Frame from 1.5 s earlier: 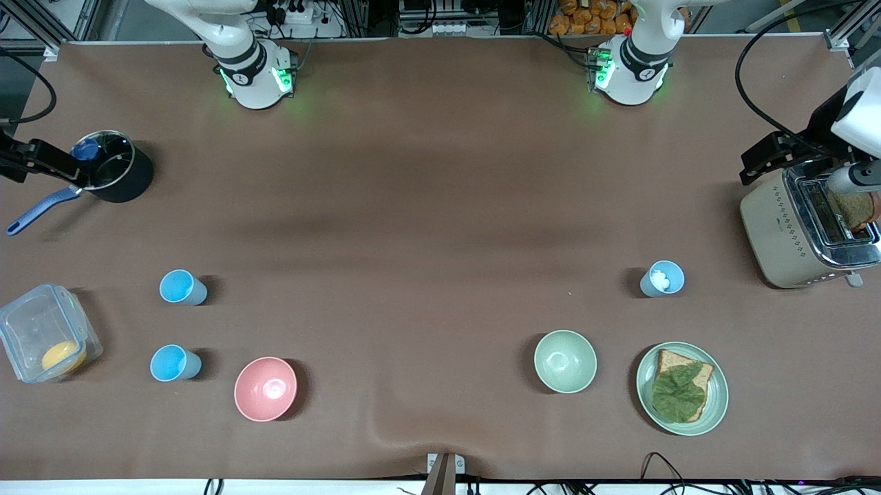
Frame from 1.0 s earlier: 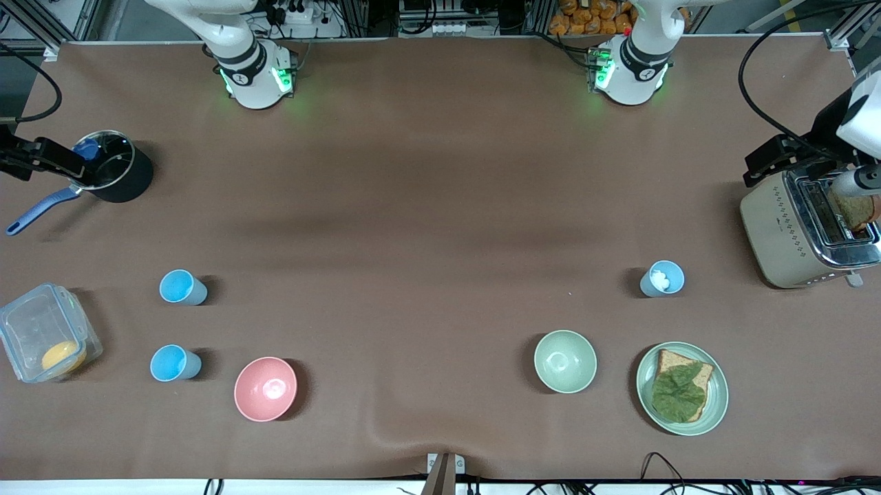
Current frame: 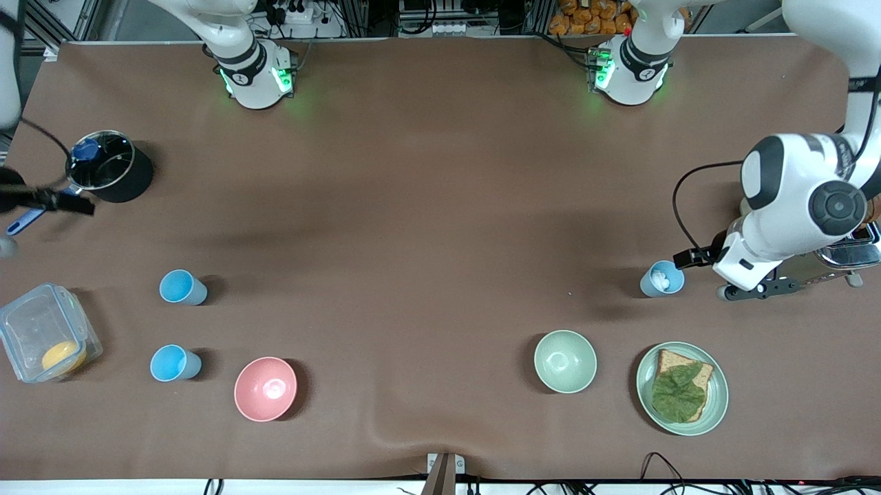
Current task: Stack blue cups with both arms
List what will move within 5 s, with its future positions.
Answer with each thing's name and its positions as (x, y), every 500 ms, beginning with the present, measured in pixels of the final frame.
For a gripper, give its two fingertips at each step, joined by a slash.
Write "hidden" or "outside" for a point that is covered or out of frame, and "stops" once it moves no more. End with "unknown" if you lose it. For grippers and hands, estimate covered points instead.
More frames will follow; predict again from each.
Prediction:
blue cup: (183, 287) (183, 287) (183, 287) (183, 287) (183, 287) (183, 287) (165, 272) (147, 256) (199, 238) (266, 232) (321, 237)
pale blue cup with white contents: (662, 279) (659, 279) (655, 278) (640, 275) (566, 261) (493, 246) (463, 245) (434, 244) (424, 245) stops
robot's left gripper: (681, 266)/(722, 260) (675, 276)/(712, 269) (669, 278)/(690, 274) (661, 277)/(662, 277) (573, 254)/(574, 253) (504, 242)/(505, 242) (462, 242)/(463, 241) (445, 238)/(446, 238) (433, 241)/(434, 241) (423, 250)/(440, 241) (464, 250)/(501, 228)
robot's right gripper: (39, 202)/(91, 209) (90, 255)/(134, 260) (123, 281)/(163, 284) (140, 282)/(178, 284) (148, 284)/(183, 286) (168, 285)/(178, 286) (166, 285)/(167, 285) (135, 258)/(136, 259) (188, 222)/(190, 223) (262, 223)/(263, 224) (315, 230)/(316, 231)

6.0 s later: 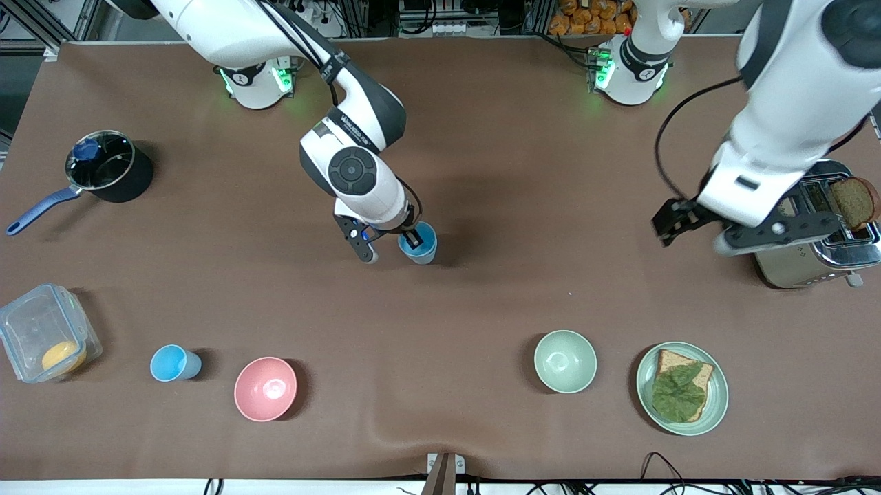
robot's left gripper: (667, 241)/(724, 231) (693, 200)/(756, 195) (689, 196)/(751, 192) (693, 182)/(756, 178) (683, 180)/(746, 177) (680, 179)/(743, 176) (685, 180)/(747, 177) (693, 178)/(755, 174) (712, 175)/(771, 169) (727, 162)/(786, 155) (756, 165)/(817, 161)
robot's right gripper: (409, 230)/(410, 231) (417, 229)/(418, 230) (412, 226)/(413, 227) (395, 216)/(411, 235) (284, 213)/(324, 233) (174, 206)/(220, 214) (84, 194)/(132, 197) (86, 183)/(136, 184) (73, 178)/(125, 180) stops

